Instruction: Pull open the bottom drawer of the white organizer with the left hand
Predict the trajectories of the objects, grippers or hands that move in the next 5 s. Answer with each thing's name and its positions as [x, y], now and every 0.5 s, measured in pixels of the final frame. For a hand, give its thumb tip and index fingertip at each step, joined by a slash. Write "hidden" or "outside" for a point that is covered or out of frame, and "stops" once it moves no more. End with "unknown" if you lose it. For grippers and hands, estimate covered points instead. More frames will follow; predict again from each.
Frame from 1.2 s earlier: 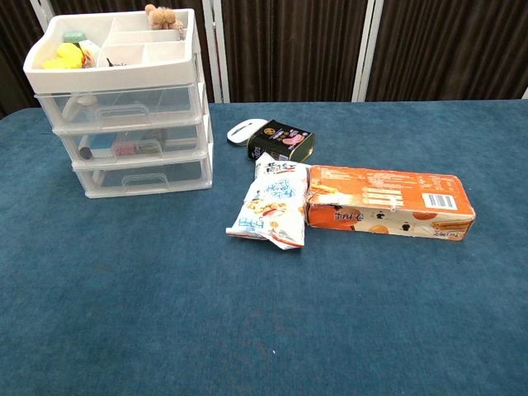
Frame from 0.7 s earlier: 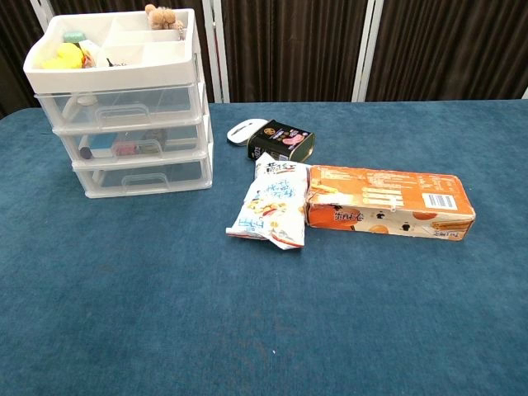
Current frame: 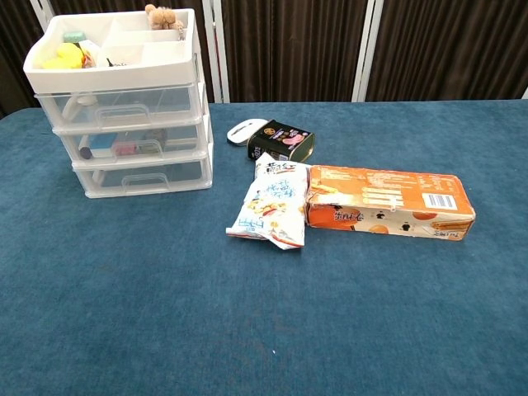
clear plastic bottom drawer: [148, 165] [148, 165] [148, 165] [148, 165] [148, 165] [148, 165] [147, 176] [145, 182] [144, 181] [145, 188] [146, 199]
left robot hand: outside [22, 159]/[34, 144] [113, 189]/[129, 176] [141, 197]/[150, 186] [149, 194]/[157, 185] [159, 193]/[167, 188] [154, 207]/[169, 201] [140, 218]/[163, 209] [122, 193]/[146, 179] [114, 195]/[137, 190] [112, 208]/[133, 214]

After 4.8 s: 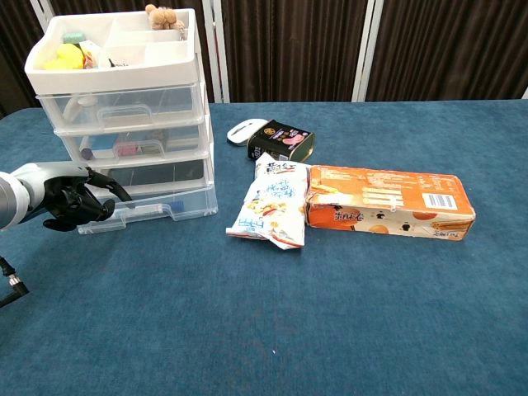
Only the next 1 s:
clear plastic bottom drawer: [146, 193] [145, 209] [145, 210]
left robot hand: [111, 202]/[133, 205] [112, 217]/[134, 227] [108, 229]/[123, 162]

